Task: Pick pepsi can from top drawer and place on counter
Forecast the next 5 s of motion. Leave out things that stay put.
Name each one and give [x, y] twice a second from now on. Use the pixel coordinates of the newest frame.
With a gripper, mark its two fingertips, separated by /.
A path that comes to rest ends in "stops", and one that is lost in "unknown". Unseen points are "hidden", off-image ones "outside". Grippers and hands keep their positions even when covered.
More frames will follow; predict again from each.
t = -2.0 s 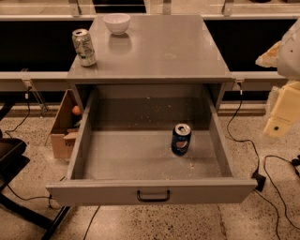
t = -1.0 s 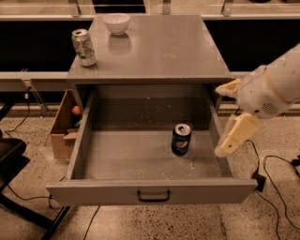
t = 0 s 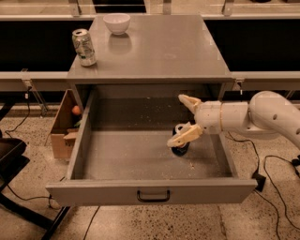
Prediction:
blue pepsi can: [181, 139] [181, 139] [181, 139] [181, 139] [181, 139] [181, 139] [180, 140] [189, 132] [203, 103] [211, 70] [204, 47]
robot gripper: [168, 144]/[179, 97] [182, 143]/[193, 97] [184, 148]/[195, 103] [174, 151]/[184, 107] [170, 152]/[179, 110] [171, 151]/[179, 114] [168, 144]/[173, 121] [177, 132]/[180, 116] [190, 101]/[193, 86] [197, 65]/[200, 49] [189, 38]/[194, 25]

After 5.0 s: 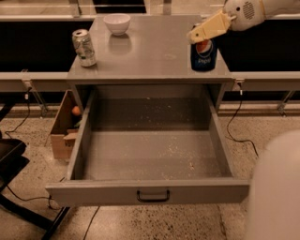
blue pepsi can: [204, 47] [200, 24] [185, 19] [165, 26] [158, 35] [158, 43] [162, 48] stops
robot gripper: [189, 38]/[194, 25] [185, 13]/[191, 6] [170, 6]/[176, 0] [150, 15]/[156, 6] [144, 25]/[150, 17] [145, 33]/[150, 26] [151, 37]/[156, 31] [151, 37]/[155, 31] [148, 40]/[155, 31] [144, 42]/[155, 31] [147, 34]/[159, 24]

